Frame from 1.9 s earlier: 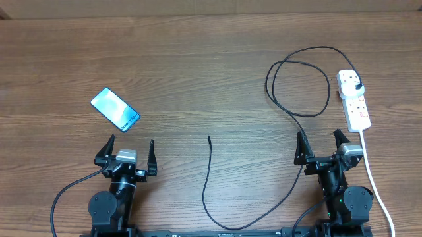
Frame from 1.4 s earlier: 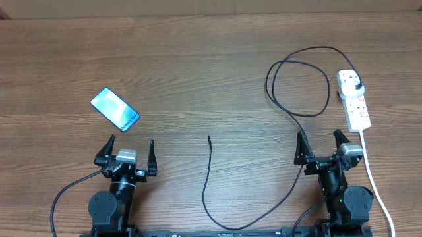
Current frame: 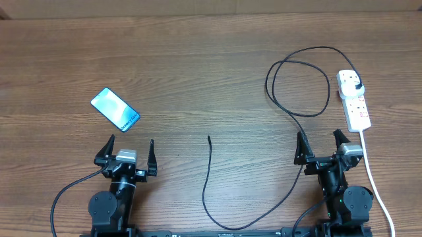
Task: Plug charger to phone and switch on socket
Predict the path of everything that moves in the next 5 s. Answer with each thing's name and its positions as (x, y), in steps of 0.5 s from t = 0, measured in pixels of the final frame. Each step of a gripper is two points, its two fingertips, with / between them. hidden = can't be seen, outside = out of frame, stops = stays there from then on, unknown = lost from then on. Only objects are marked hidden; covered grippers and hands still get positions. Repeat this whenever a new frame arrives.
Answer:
robot's left gripper: (115, 137)/(151, 141) (115, 137)/(151, 141) (115, 137)/(151, 141) (115, 137)/(151, 141) (114, 138)/(150, 140) (113, 143)/(148, 144) (102, 147)/(141, 147) (97, 147)/(137, 145) (94, 127)/(134, 124) (105, 115)/(144, 114) (101, 124)/(138, 113)

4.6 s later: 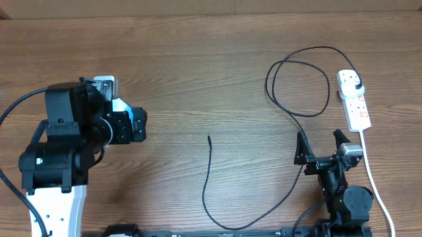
robot's left gripper: (107, 117)/(145, 116) (99, 123)/(136, 110) (97, 114)/(131, 97) (109, 117)/(139, 100) (105, 118)/(132, 98) (97, 115)/(123, 95) (104, 118)/(129, 100) (110, 121)/(133, 102) (107, 119)/(129, 98) stops

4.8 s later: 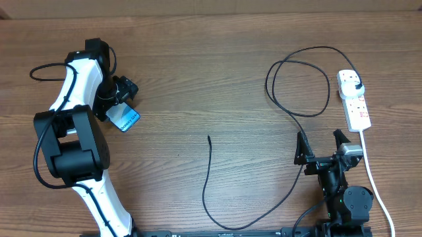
robot's left gripper: (110, 119)/(131, 99) (108, 120)/(130, 100) (107, 120)/(128, 100) (108, 120)/(129, 100) (106, 120)/(128, 100) (106, 120)/(128, 100) (106, 119)/(127, 99) (106, 119)/(127, 99) (108, 121)/(129, 102) (108, 123)/(129, 103) (104, 127)/(125, 106)

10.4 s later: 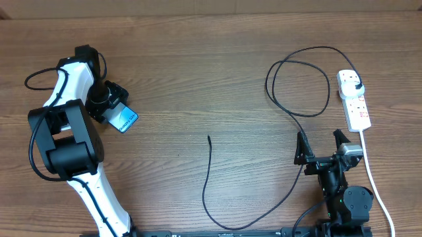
blue-screen smartphone: (114, 111) (114, 111) (114, 111) (114, 111) (114, 111) (114, 110) (121, 97) (137, 88) (157, 84) (165, 75) (166, 70)
robot's left gripper: (108, 121)/(124, 105) (109, 122)/(124, 105) (109, 122)/(123, 106) (109, 122)/(123, 106) (109, 122)/(123, 106) (109, 121)/(123, 106) (107, 104)/(122, 87) (138, 99)/(147, 77) (158, 94)/(165, 70) (166, 81)/(167, 55) (166, 79)/(167, 52)

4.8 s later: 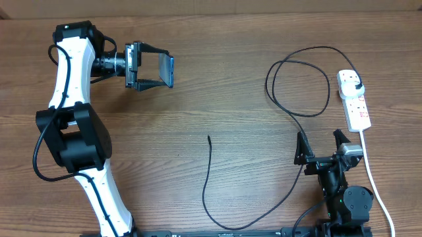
robot's right gripper: (300, 134)/(334, 131) (300, 134)/(334, 131) (300, 134)/(334, 131) (300, 134)/(334, 131) (300, 134)/(334, 131) (300, 134)/(334, 131) (300, 134)/(334, 131) (301, 133)/(335, 130) (293, 138)/(326, 132) (307, 120)/(343, 116) (287, 97)/(316, 95)

